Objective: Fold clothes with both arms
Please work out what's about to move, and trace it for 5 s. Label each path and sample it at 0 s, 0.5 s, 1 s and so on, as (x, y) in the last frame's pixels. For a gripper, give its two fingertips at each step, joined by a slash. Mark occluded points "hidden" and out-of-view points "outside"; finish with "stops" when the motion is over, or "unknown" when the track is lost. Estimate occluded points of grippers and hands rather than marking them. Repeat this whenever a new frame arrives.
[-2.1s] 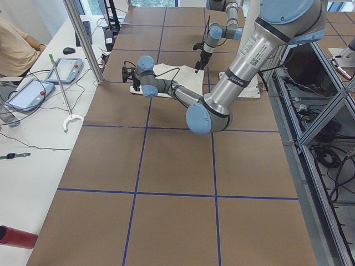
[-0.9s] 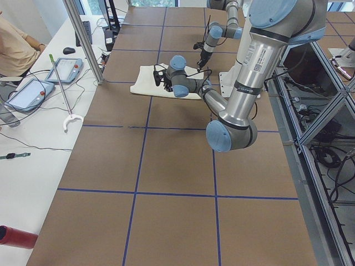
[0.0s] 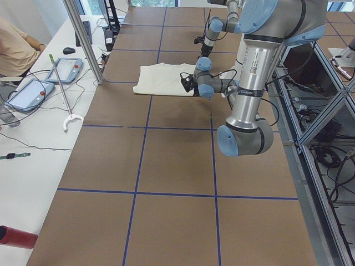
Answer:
cream shirt: (171, 80) (171, 80) (171, 80) (171, 79) (174, 79) (184, 78) (179, 79) (174, 81) (172, 81) stops
robot's left gripper: (193, 95)/(190, 90) (207, 96)/(203, 91) (207, 96)/(204, 91) (205, 94)/(204, 93) (208, 82)/(208, 82) (217, 68)/(217, 68) (187, 71)/(187, 70) (165, 85)/(165, 85) (157, 91)/(157, 90) (155, 93)/(155, 88) (167, 90)/(167, 90)
robot's right gripper: (199, 67)/(200, 67) (200, 67)/(200, 66) (200, 67)/(200, 66) (200, 67)/(200, 66) (202, 65)/(202, 64) (206, 53)/(207, 53) (183, 55)/(183, 55) (171, 61)/(171, 61) (165, 67)/(166, 67) stops

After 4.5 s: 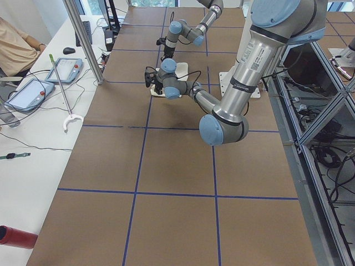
robot's left gripper: (156, 93)/(155, 88) (168, 91)/(168, 90) (175, 86)/(175, 86) (186, 90)/(186, 90) (195, 88)/(195, 88) (198, 86)/(198, 86) (191, 82)/(191, 82) (185, 82)/(185, 82) (187, 85)/(187, 85) (191, 88)/(191, 88) (194, 90)/(194, 90)
robot's right gripper: (165, 67)/(165, 67) (164, 67)/(165, 67) (164, 67)/(165, 67) (164, 67)/(165, 67) (164, 67)/(165, 67) (161, 65)/(162, 65) (153, 55)/(158, 52) (153, 54)/(158, 50) stops

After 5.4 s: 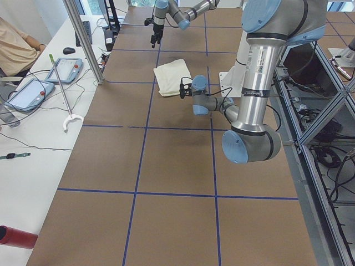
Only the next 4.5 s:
robot's left gripper: (194, 96)/(194, 96) (174, 118)/(174, 118) (143, 149)/(143, 149) (138, 175)/(141, 169) (149, 184)/(153, 165) (151, 183)/(154, 164) (148, 172)/(153, 153) (146, 165)/(152, 147) stops
robot's right gripper: (153, 49)/(159, 45) (154, 29)/(157, 25) (161, 12)/(162, 7) (164, 10)/(165, 6) (166, 12)/(167, 7) (167, 14)/(167, 9) (167, 15)/(168, 10) (169, 13)/(169, 9) stops

